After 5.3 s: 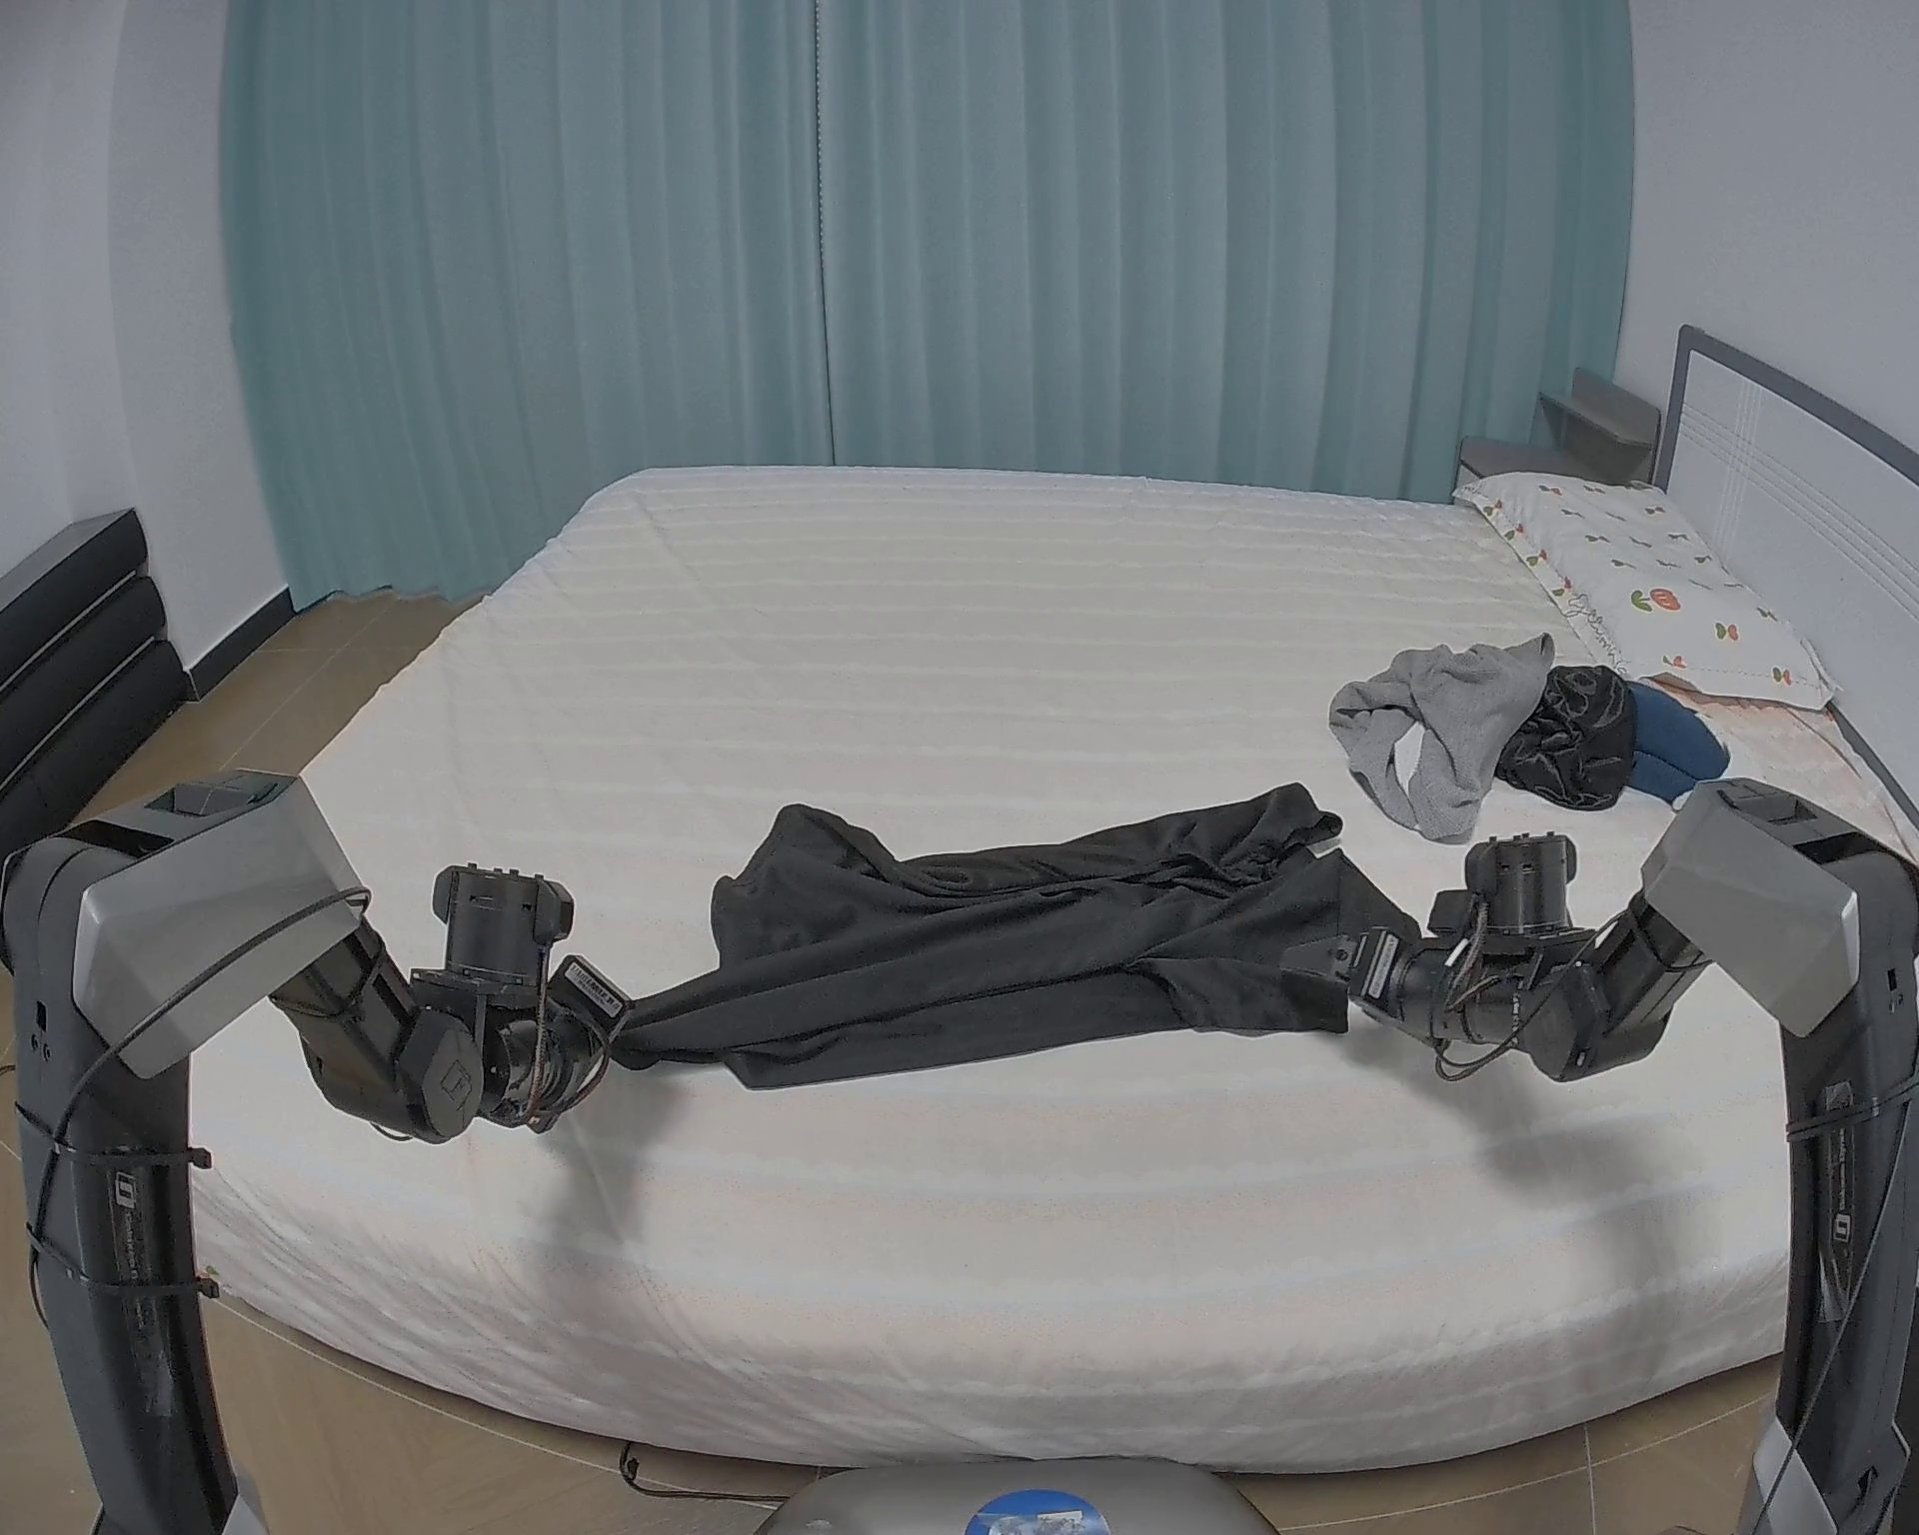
black T-shirt: (1037, 941) (1042, 951) (1046, 968) (1048, 1013) (1050, 1046) (1052, 1079) (1049, 1118) (1046, 1153) (1052, 1170) (1075, 1175) (1103, 1181)
robot's left gripper: (602, 1039)/(606, 1033) (602, 1043)/(606, 1037) (586, 1067)/(591, 1061) (572, 1181)/(579, 1178) (571, 1231)/(584, 1228) (513, 1213)/(640, 1178) (516, 1143)/(628, 1075) stops
robot's right gripper: (1293, 945)/(1371, 992) (1304, 983)/(1329, 995) (1410, 1061)/(1414, 1064) (1508, 1254)/(1512, 1256) (1487, 1363)/(1513, 1365) (1479, 1190)/(1552, 1230) (1433, 1013)/(1498, 1083) (1362, 937)/(1437, 1008) (1307, 893)/(1381, 976) (1280, 862)/(1353, 943) (1280, 875)/(1337, 934)

